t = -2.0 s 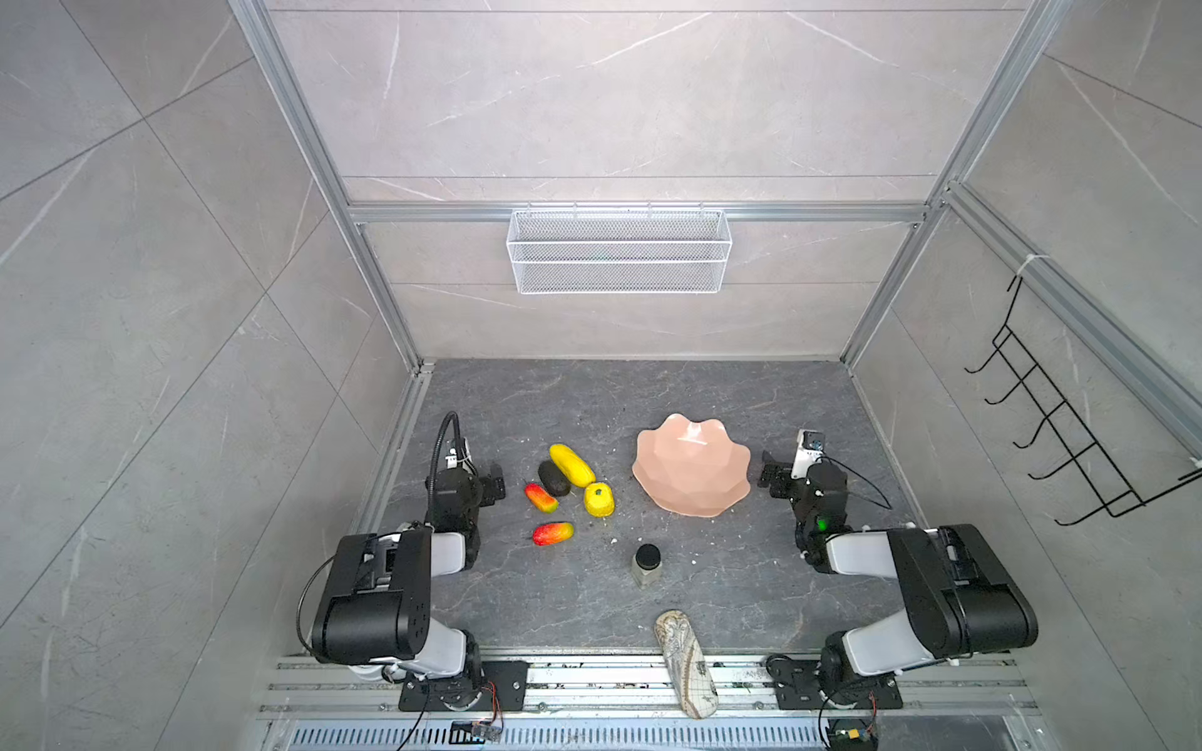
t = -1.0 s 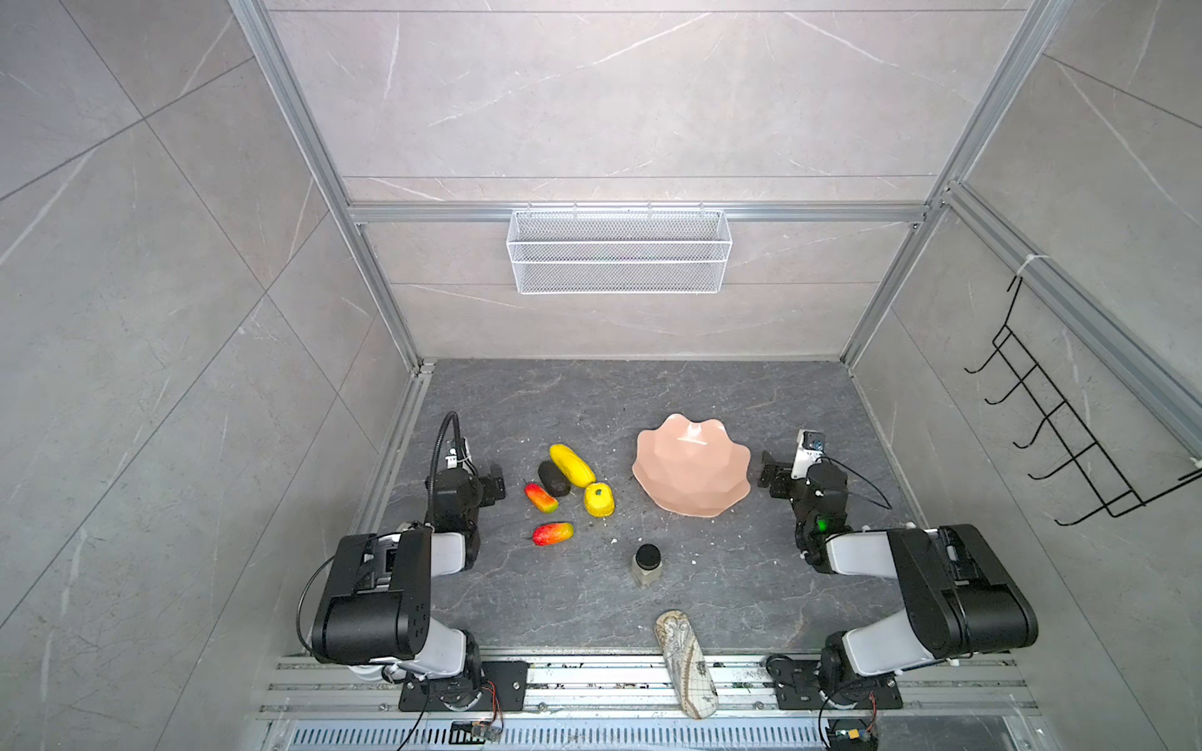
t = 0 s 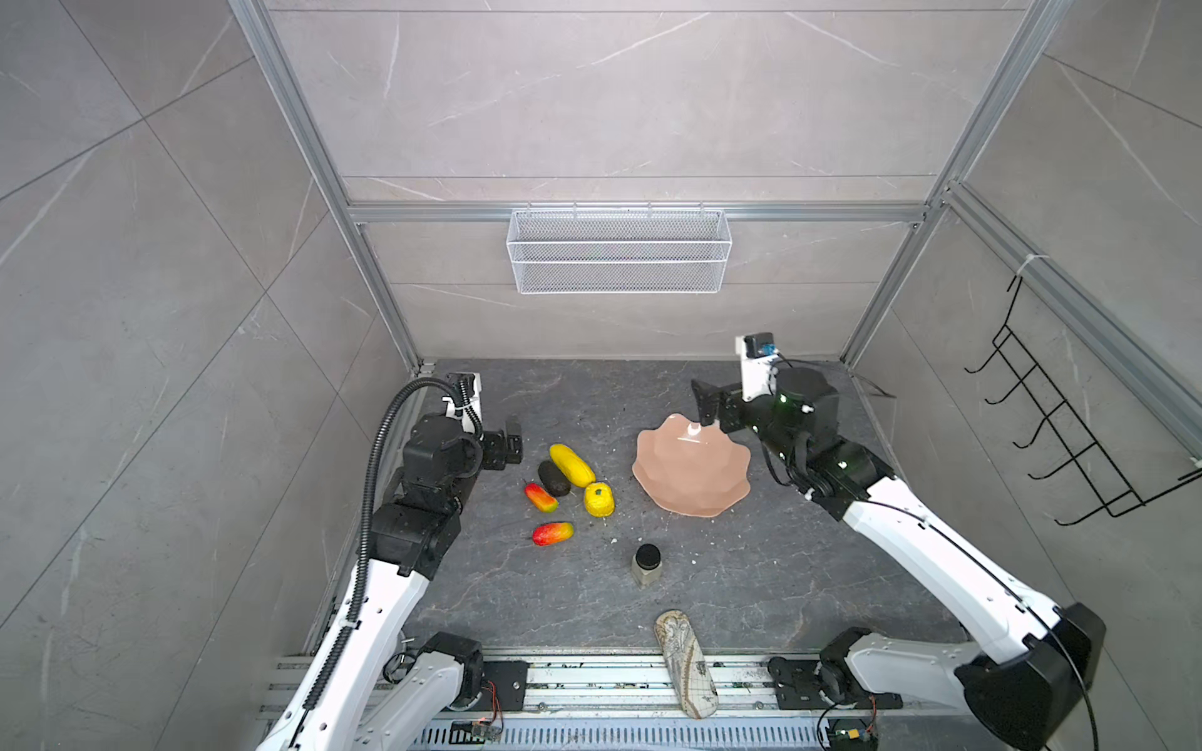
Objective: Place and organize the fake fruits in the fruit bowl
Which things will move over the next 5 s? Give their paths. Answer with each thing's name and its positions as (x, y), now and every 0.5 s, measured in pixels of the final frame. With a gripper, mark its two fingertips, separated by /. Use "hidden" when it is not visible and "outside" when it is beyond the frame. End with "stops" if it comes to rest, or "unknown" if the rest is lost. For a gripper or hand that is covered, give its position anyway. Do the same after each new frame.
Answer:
yellow apple: (599, 499) (599, 499) (599, 499) (599, 499) (599, 496) (676, 440) (691, 462) (689, 469) (689, 467) hidden hidden
left gripper: (515, 422)/(466, 422) (533, 494)/(485, 486) (526, 498)/(477, 489) stops
right gripper: (697, 381)/(749, 379) (595, 494)/(620, 462) (583, 509)/(609, 481) (586, 511)/(607, 488) (586, 507)/(607, 485) (665, 449)/(687, 430) (679, 470)/(704, 452) (676, 475)/(704, 458) (669, 456)/(706, 436) (582, 483)/(612, 452) (550, 471)/(580, 447)

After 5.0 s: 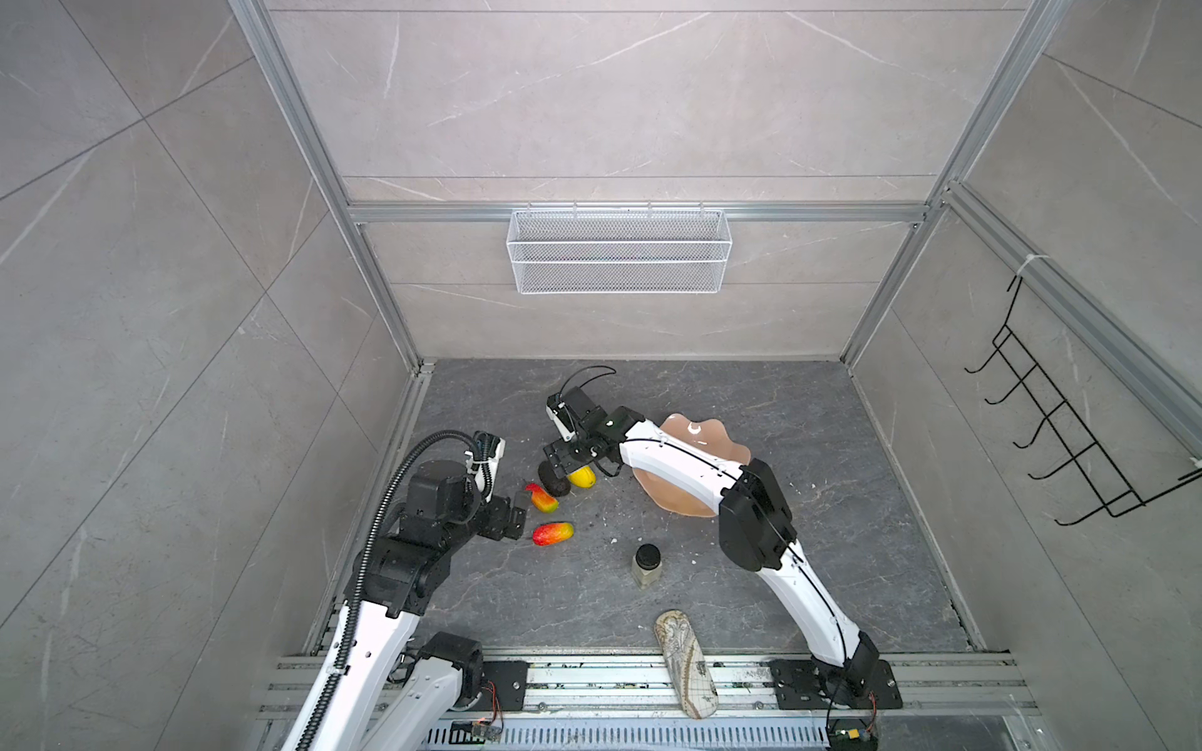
long yellow fruit: (571, 464) (573, 466) (584, 456) (713, 416) (728, 455) (716, 464) (710, 467) (708, 469) hidden (704, 469) (704, 469)
right gripper: (550, 471)/(580, 447) (562, 471)/(582, 454) (573, 462)/(594, 447) (702, 419)/(728, 412) (715, 457)/(741, 451) (704, 464)/(729, 458) (701, 466)/(726, 460) (672, 476)/(697, 463) (602, 501)/(624, 471) (546, 550)/(559, 516) (545, 551)/(557, 521)

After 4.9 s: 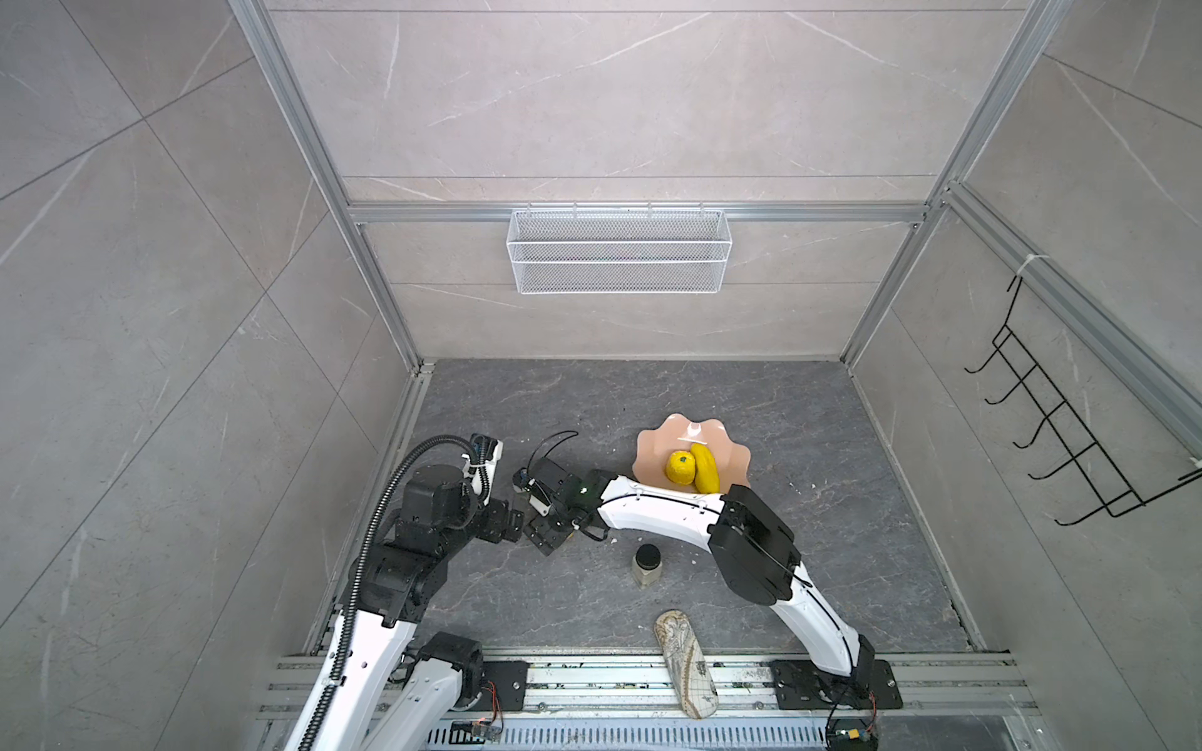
red-yellow mango: hidden (560, 535) hidden hidden hidden hidden hidden (680, 490) hidden hidden hidden
right gripper: (543, 552)/(556, 520) (552, 548)/(562, 524) (584, 531)/(594, 507) (655, 501)/(667, 479) (660, 502)/(671, 480) (663, 503)/(675, 480) (660, 500)/(677, 471) (615, 489)/(638, 455) (544, 484)/(574, 457) (541, 483)/(568, 464) (544, 483)/(569, 467)

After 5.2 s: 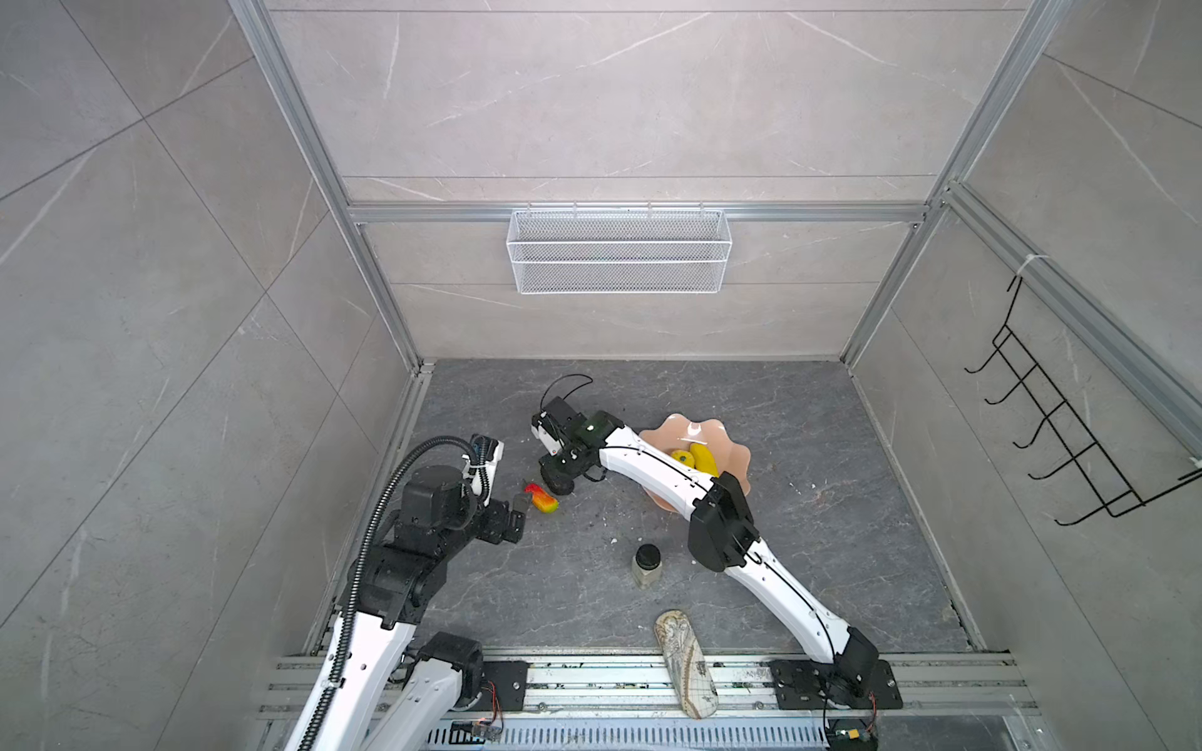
dark avocado: (558, 477) (602, 466) (650, 451) (650, 453) (651, 454) (659, 461) (672, 467) (672, 467) (672, 467) hidden hidden
red-yellow mango: (541, 496) (541, 496) (541, 496) (541, 496) (541, 496) (541, 496) (541, 496) hidden hidden (597, 449) hidden
right gripper: (545, 483)/(569, 467) (589, 471)/(615, 457) (637, 455)/(664, 444) (639, 457)/(665, 445) (639, 458)/(665, 447) (634, 458)/(669, 444) (605, 462)/(642, 443) (525, 515)/(549, 483) (528, 509)/(549, 487) (566, 480)/(584, 460) (608, 458)/(628, 443)

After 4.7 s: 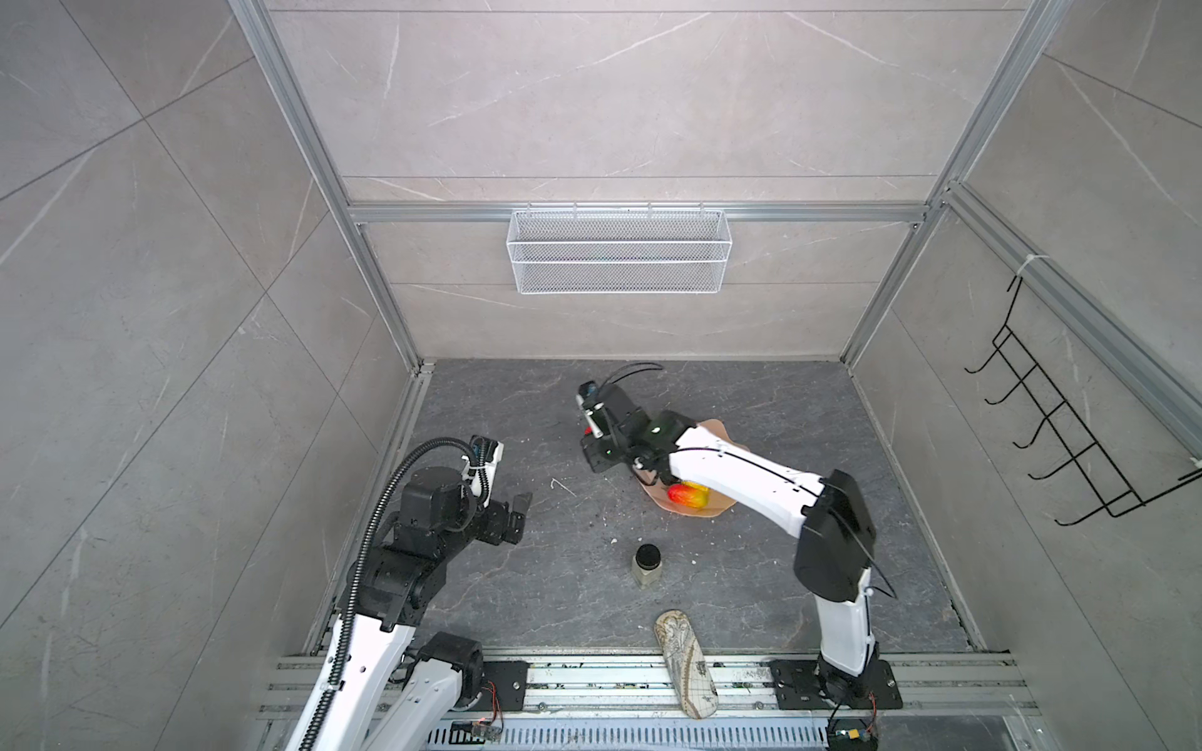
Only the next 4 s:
red-yellow mango: (597, 449) hidden hidden hidden (659, 454) stops
left gripper: (522, 501)/(473, 492) (522, 501)/(473, 492) (522, 501)/(473, 492) (522, 501)/(473, 492) (523, 500)/(474, 491) (530, 481)/(481, 475) (507, 468)/(465, 467) (495, 471)/(454, 471) (495, 468)/(454, 468)
right gripper: (590, 462)/(608, 441) (620, 455)/(641, 444) (651, 448)/(673, 446) (657, 446)/(681, 449) (651, 444)/(679, 449) (710, 409)/(760, 409) (750, 452)/(795, 454) (767, 459)/(808, 462) (772, 457)/(811, 460)

